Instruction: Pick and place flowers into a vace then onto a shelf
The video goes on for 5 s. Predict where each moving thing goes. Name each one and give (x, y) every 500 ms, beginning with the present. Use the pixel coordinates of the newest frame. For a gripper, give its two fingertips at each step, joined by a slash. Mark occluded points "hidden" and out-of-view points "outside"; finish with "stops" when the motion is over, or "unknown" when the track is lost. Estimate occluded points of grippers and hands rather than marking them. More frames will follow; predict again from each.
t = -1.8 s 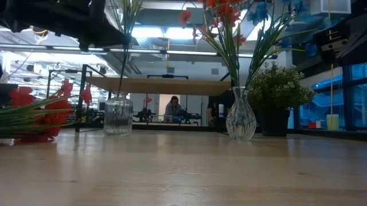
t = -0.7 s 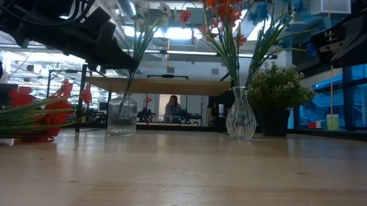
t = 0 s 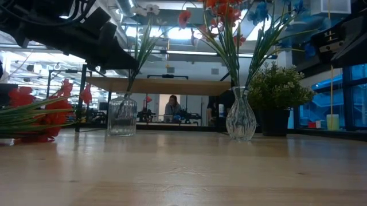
white artificial flower bunch: (139, 55) (142, 57) (144, 58) (145, 58) stops
robot's left gripper: (135, 65)/(138, 64) (130, 52)/(134, 49) (119, 36)/(122, 32) (120, 23)/(123, 18) (127, 3)/(130, 0) (102, 22)/(105, 19) (65, 23)/(71, 19) (36, 17)/(45, 14) (0, 43)/(11, 46) outside outside
robot's right gripper: (338, 55)/(338, 55) (338, 55)/(338, 55) (336, 56)/(336, 56) (308, 59)/(308, 59) (282, 59)/(282, 60) (283, 61)/(283, 61) (301, 64)/(301, 64) (312, 67)/(312, 67) (314, 67)/(314, 67) (324, 66)/(324, 66) (331, 63)/(331, 63)

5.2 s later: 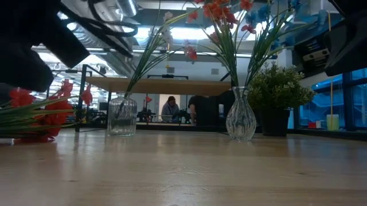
red artificial flower bunch: (32, 117) (32, 117) (33, 117) (39, 118) (44, 117) (42, 118) (57, 120) (97, 93) (134, 13) (117, 3) (115, 8)
robot's left gripper: outside outside outside outside outside outside outside (60, 101)/(60, 102) outside outside outside
robot's right gripper: (330, 64)/(330, 64) (331, 64)/(330, 64) (330, 64)/(330, 64) (330, 64)/(330, 64) (330, 64)/(330, 64) (330, 64)/(330, 64) (330, 64)/(330, 64) (330, 64)/(330, 64) (331, 64)/(330, 65) (330, 64)/(330, 64) (320, 32)/(320, 32)

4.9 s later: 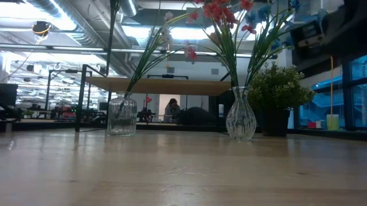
red artificial flower bunch: (114, 9) (117, 6) (109, 5) (95, 3) (93, 1) (108, 3) (121, 8) (124, 17) (130, 33) (135, 43) (137, 52)
robot's left gripper: outside (118, 1)/(118, 1) outside outside outside outside (119, 10)/(119, 10) (123, 18)/(123, 18) (129, 35)/(129, 35) (132, 48)/(132, 48) (135, 59)/(135, 59)
robot's right gripper: (324, 41)/(324, 41) (301, 37)/(301, 37) (282, 35)/(282, 35) (264, 35)/(264, 35) (262, 29)/(262, 29) stops

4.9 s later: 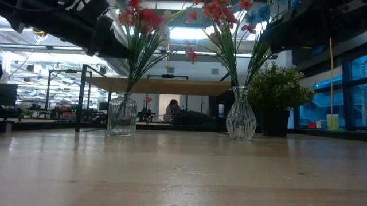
red artificial flower bunch: (137, 50) (138, 58) (138, 61) (138, 63) (138, 64) stops
robot's left gripper: (134, 56)/(134, 56) (135, 69)/(135, 69) (131, 63)/(134, 63) (121, 44)/(126, 44) (110, 11)/(109, 5) outside (86, 0)/outside (87, 2)/outside (87, 4)/(82, 0) (86, 9)/(81, 7) (86, 10)/(81, 7)
robot's right gripper: (262, 30)/(262, 30) (262, 31)/(262, 31) (263, 31)/(263, 31) (263, 31)/(263, 31) (260, 23)/(260, 23) outside outside outside outside (292, 56)/(292, 56) (270, 68)/(275, 70)

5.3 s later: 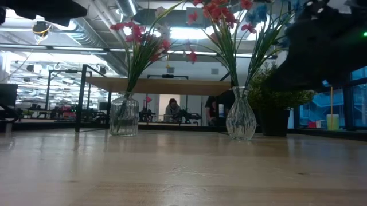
pear-shaped glass vase: (241, 115) (241, 115) (241, 115) (241, 115) (241, 115) (242, 115) (243, 115) (241, 98) (245, 65) (237, 45) (215, 41)
orange-red artificial flower bunch: (227, 48) (227, 48) (227, 48) (227, 48) (226, 48) (225, 51) (222, 53) (224, 32) (229, 5) (225, 1) (211, 1)
blue artificial flower bunch: (264, 49) (264, 49) (264, 49) (264, 49) (263, 49) (261, 48) (257, 46) (256, 25) (257, 3) (245, 1) (222, 1)
robot's left gripper: (85, 11)/(80, 9) (85, 14)/(80, 12) (84, 16)/(80, 15) stops
robot's right gripper: (261, 81)/(271, 85) (242, 81)/(256, 83) (239, 87)/(255, 87) (234, 93)/(251, 93) (235, 93)/(249, 93) (234, 95)/(246, 96) (236, 95)/(242, 95) (235, 77)/(241, 78) (239, 44)/(245, 45) (233, 23)/(237, 25) (212, 23)/(215, 24)

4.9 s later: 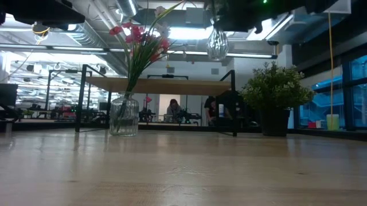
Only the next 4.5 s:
pear-shaped glass vase: (217, 41) (208, 42) (202, 60) (202, 64) (202, 69) (203, 69) (203, 70) (203, 70) (202, 69) (201, 65)
orange-red artificial flower bunch: (212, 1) (206, 2) (201, 14) (202, 21) (203, 27) (206, 28) (209, 28) (210, 28) (210, 27) (209, 23)
blue artificial flower bunch: (224, 1) (216, 2) (214, 13) (213, 20) (213, 26) (215, 28) (218, 29) (219, 28) (219, 27) (217, 23)
robot's right gripper: (215, 20)/(218, 22) (207, 22)/(209, 24) (200, 42)/(203, 43) (199, 51)/(202, 52) (200, 53)/(202, 54) (199, 54)/(204, 56) (198, 55)/(204, 57) (197, 54)/(205, 57) (200, 54)/(203, 55) (195, 50)/(198, 52)

